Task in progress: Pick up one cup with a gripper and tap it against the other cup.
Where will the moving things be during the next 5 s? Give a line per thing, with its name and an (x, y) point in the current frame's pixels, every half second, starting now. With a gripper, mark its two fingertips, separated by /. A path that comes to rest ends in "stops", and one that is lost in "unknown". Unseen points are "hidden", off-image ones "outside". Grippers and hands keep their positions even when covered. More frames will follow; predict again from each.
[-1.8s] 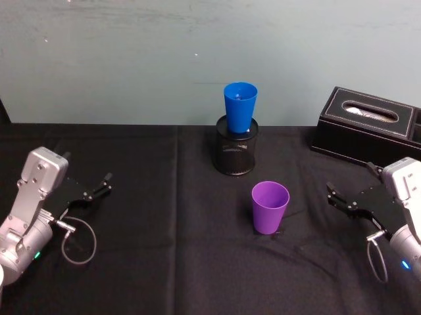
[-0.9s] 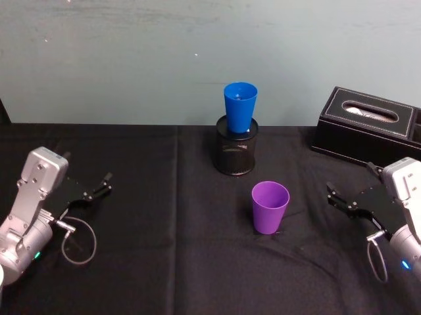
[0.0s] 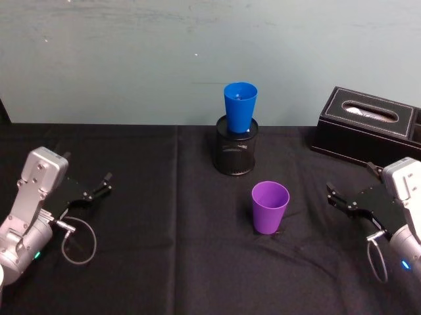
robot's right gripper: (330, 188)/(368, 168) (325, 192)/(362, 171) (312, 199)/(348, 178) (299, 214)/(333, 192) (282, 224)/(314, 201) (275, 221)/(308, 198) (266, 218)/(297, 196) (258, 215)/(288, 193) (251, 210)/(280, 187) (250, 209)/(279, 187) (252, 206)/(276, 189)

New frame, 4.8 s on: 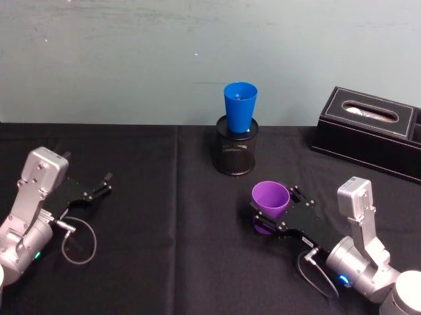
purple plastic cup: (270, 207) (270, 206) (270, 206) (270, 206) (270, 205) (273, 195) (277, 181) (276, 166) (271, 151) (266, 135) (264, 124)
robot's right gripper: (251, 208)/(277, 187) (253, 206)/(275, 189) (253, 205)/(275, 189) (253, 205)/(275, 189) (253, 205)/(275, 189) (257, 194)/(280, 178) (261, 179)/(286, 165) (258, 165)/(282, 152) (251, 148)/(276, 135) (249, 130)/(273, 118) (248, 119)/(273, 106)

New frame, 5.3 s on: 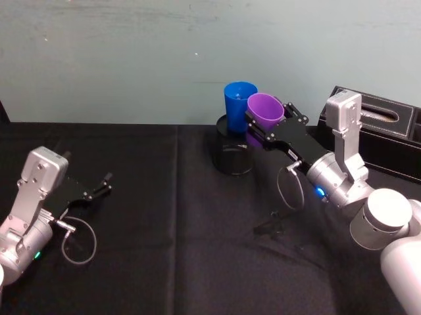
purple plastic cup: (264, 119) (262, 117) (260, 116) (260, 115) (261, 119) (262, 128) (266, 131) (266, 130) (268, 137) (270, 149) (273, 167)
robot's right gripper: (247, 117)/(271, 104) (245, 114)/(269, 102) (243, 113)/(266, 100) (243, 112)/(267, 99) (244, 116)/(268, 103) (245, 126)/(269, 112) (249, 128)/(274, 114) (249, 127)/(273, 113) (249, 132)/(274, 117) (253, 149)/(277, 135) (257, 164)/(280, 151)

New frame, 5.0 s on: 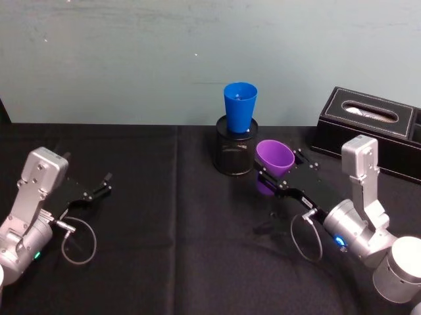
purple plastic cup: (273, 167) (273, 180) (271, 184) (268, 192) (265, 200) (264, 202) stops
robot's right gripper: (257, 164)/(280, 151) (256, 178)/(279, 164) (254, 182)/(277, 168) (252, 194)/(273, 177) (249, 200)/(270, 183) (249, 201)/(270, 184) stops

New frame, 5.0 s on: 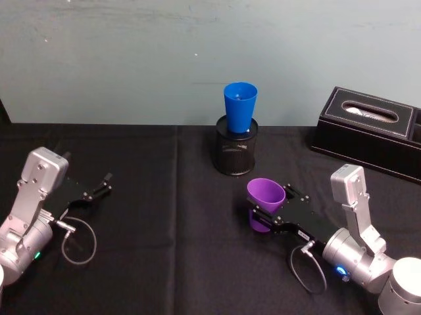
robot's right gripper: (249, 202)/(270, 187) (249, 203)/(270, 187) (249, 203)/(270, 187) (249, 203)/(270, 187) (246, 205)/(272, 185) (245, 206)/(274, 185) (242, 205)/(270, 182) (245, 197)/(274, 174) (252, 185)/(282, 163) (273, 171)/(307, 157) (286, 171)/(321, 160)

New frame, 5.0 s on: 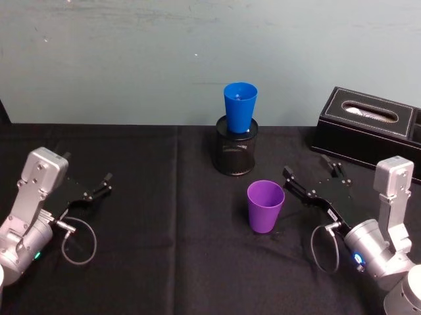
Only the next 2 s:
robot's right gripper: (286, 171)/(321, 160) (294, 178)/(330, 169) (299, 183)/(336, 174) stops

